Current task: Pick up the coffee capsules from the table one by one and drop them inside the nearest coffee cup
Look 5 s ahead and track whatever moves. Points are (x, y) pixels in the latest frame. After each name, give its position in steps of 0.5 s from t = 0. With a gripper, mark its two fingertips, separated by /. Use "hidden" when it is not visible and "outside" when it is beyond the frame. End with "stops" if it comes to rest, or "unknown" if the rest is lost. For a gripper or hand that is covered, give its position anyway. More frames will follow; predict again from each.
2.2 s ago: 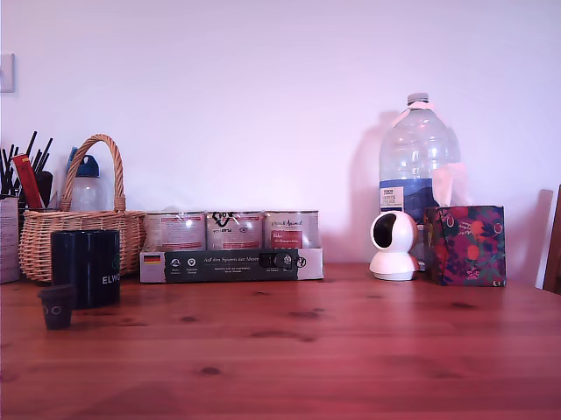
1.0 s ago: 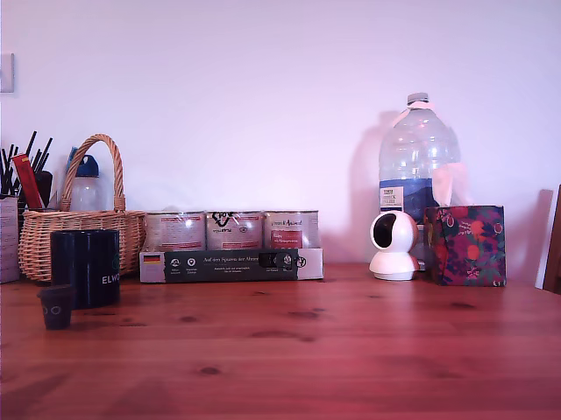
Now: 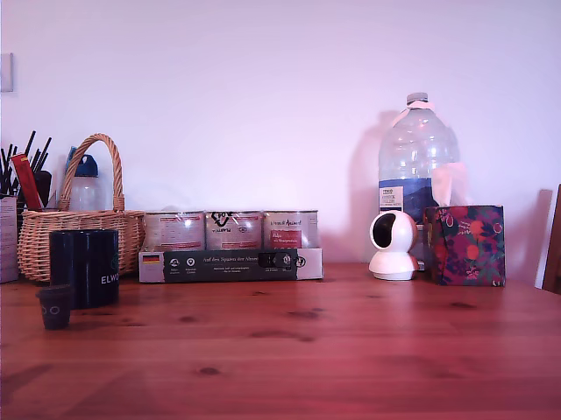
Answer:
dark coffee capsule: (57, 306) (57, 306) (57, 306) (57, 306) (57, 306) (57, 306) (57, 306) (58, 306) (55, 233) (45, 189) (44, 148)
gripper: outside outside outside/(5, 250) outside/(31, 280) (14, 315)/(63, 310) (38, 321)/(83, 317) (48, 320)/(80, 318) (62, 321)/(78, 320) (60, 274)/(75, 271) (44, 200)/(60, 196) (39, 171)/(56, 166)

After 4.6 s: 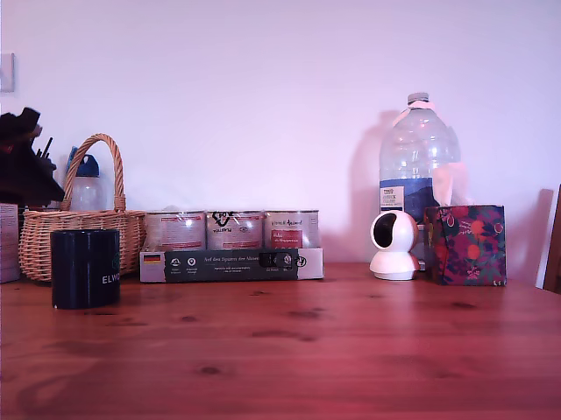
dark coffee capsule: (42, 182) (45, 139) (70, 160) (79, 176) (77, 188) hidden hidden hidden hidden hidden hidden
gripper: (42, 203)/(59, 198) (41, 160)/(58, 156) (73, 188)/(89, 185) (83, 205)/(98, 202) (73, 211)/(88, 209) (67, 215)/(83, 213) (68, 210)/(102, 205) (98, 200)/(121, 193) (113, 156)/(114, 156) (75, 158)/(75, 158) (15, 174)/(16, 174)

